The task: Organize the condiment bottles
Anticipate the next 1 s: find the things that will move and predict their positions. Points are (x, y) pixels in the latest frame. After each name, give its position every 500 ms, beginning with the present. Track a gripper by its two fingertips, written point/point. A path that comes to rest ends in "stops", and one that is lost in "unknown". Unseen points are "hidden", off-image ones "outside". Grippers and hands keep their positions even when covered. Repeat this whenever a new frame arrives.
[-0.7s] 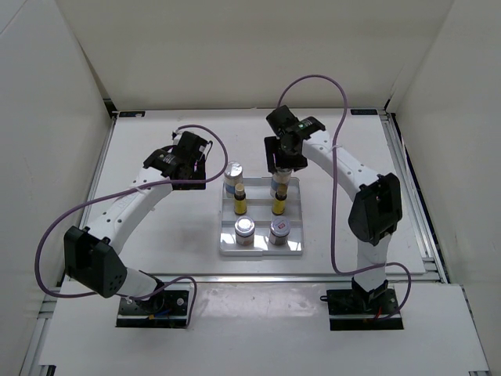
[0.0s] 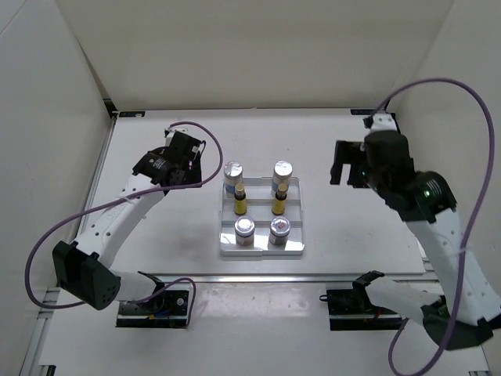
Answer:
robot's right gripper: (332, 169)/(365, 170) (345, 208)/(378, 212) (347, 209)/(381, 213)

